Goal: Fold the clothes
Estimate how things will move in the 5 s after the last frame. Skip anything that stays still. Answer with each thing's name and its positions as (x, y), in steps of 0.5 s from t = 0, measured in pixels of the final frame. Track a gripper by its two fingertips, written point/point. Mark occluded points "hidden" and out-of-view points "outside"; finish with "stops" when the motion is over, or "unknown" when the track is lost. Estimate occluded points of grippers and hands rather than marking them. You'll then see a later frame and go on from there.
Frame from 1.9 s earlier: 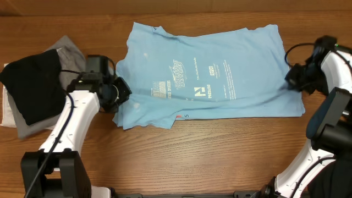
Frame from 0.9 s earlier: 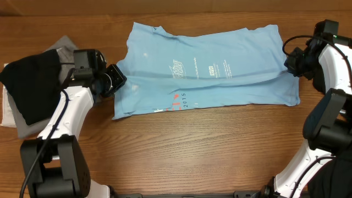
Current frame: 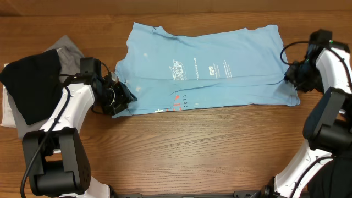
light blue printed T-shirt: (207, 72) (207, 72) (211, 75) (211, 75) (208, 82) (205, 91) stops
robot's left gripper: (127, 107)/(136, 100) (118, 108)/(128, 102) (118, 120)/(127, 115) (122, 120)/(122, 120) (117, 125)/(117, 125) (109, 142)/(109, 142) (94, 115)/(116, 105) (114, 61)/(134, 55) (127, 44)/(141, 38) (131, 43)/(141, 39) (140, 43)/(140, 43)
robot's right gripper: (286, 84)/(296, 90) (286, 99)/(288, 100) (293, 102)/(294, 103) (294, 103)/(294, 103) (293, 107)/(293, 107) (292, 121)/(292, 121) (292, 105)/(304, 113) (293, 83)/(307, 93) stops

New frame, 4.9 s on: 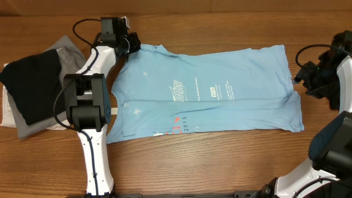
light blue printed T-shirt: (205, 93) (205, 93) (205, 94) (205, 94) (205, 96) (205, 100) (205, 104) (205, 109) stops
robot's left gripper: (139, 42)/(139, 42) (139, 51)/(139, 51) (137, 54)/(138, 54) (137, 54)/(137, 54) (135, 54)/(136, 54) (127, 57)/(127, 57) (126, 75)/(126, 75) (124, 90)/(124, 90) (120, 97)/(120, 97) (122, 97)/(122, 97) (127, 95)/(127, 95)
robot's right gripper: (293, 83)/(306, 92) (287, 53)/(304, 61) (276, 42)/(290, 49) (272, 45)/(281, 49) (280, 53)/(280, 53) (295, 65)/(295, 65) (300, 74)/(300, 74) (306, 87)/(306, 87) (308, 93)/(311, 93) (292, 93)/(308, 100) (288, 86)/(302, 93)

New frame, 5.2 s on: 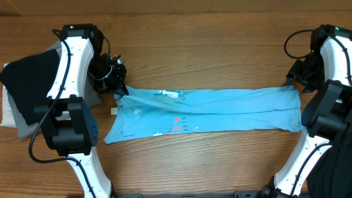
robot's left gripper: (127, 95)/(127, 95) (127, 95)/(127, 95) (127, 94)/(127, 94) (127, 97)/(127, 97) (126, 107)/(126, 107) (124, 116)/(127, 115) (131, 109)/(133, 108) (138, 107)/(140, 106) (139, 108)/(141, 107) (139, 106)/(141, 106) (135, 101)/(137, 101)
robot's right gripper: (289, 86)/(302, 93) (290, 87)/(300, 93) (290, 93)/(296, 96) (295, 101)/(295, 101) (307, 110)/(307, 110) (302, 109)/(307, 112) (297, 102)/(313, 112) (289, 104)/(302, 115) (285, 107)/(290, 111) (290, 106)/(290, 106) (281, 93)/(282, 93)

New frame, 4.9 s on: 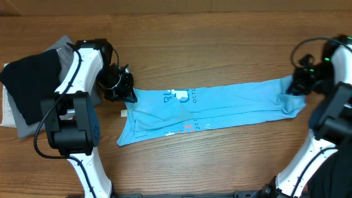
light blue printed T-shirt: (210, 109) (193, 111) (187, 112) (186, 112) (186, 112) (187, 112) (186, 111) (160, 102) (160, 102) (173, 106) (176, 108)
robot's left gripper: (135, 101)/(137, 101) (135, 101)/(137, 100) (135, 101)/(137, 100) (135, 101)/(137, 100) (129, 107)/(141, 102) (127, 119)/(141, 115) (135, 117)/(136, 117) (106, 87)/(107, 87) (130, 88)/(131, 88) (167, 89)/(169, 89) (177, 91)/(179, 91)
robot's right gripper: (287, 94)/(287, 94) (243, 97)/(243, 97) (217, 104)/(217, 104) (209, 106)/(215, 104) (227, 94)/(232, 94) (241, 86)/(261, 87) stops

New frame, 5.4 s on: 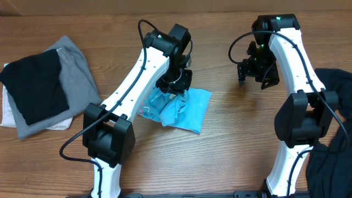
robot's left gripper: (180, 94)/(182, 94) (168, 95)/(168, 95) (159, 81)/(160, 81) (157, 84)/(158, 84) (160, 79)/(161, 79) (185, 89)/(188, 89) (188, 100)/(199, 104) (130, 68)/(143, 64) (139, 94)/(152, 90) (148, 103)/(162, 100) (148, 105)/(161, 102)
robot's right gripper: (240, 87)/(261, 89) (240, 87)/(261, 89) (240, 87)/(261, 89) (240, 87)/(261, 89) (240, 87)/(261, 89) (240, 87)/(261, 89) (239, 87)/(261, 89) (213, 81)/(231, 82) (182, 96)/(198, 88) (194, 96)/(194, 95) (221, 84)/(226, 83)

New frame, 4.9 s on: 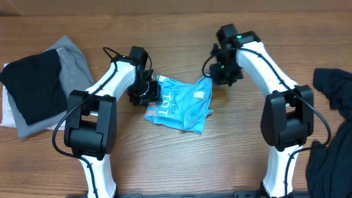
robot's right gripper: (214, 85)/(218, 84) (219, 94)/(226, 93) (200, 110)/(207, 109) (202, 112)/(203, 112) (218, 108)/(225, 108) (202, 111)/(211, 110) (200, 104)/(209, 104) (192, 99)/(203, 98) (186, 103)/(196, 102) (185, 102)/(194, 101) (182, 103)/(190, 102)

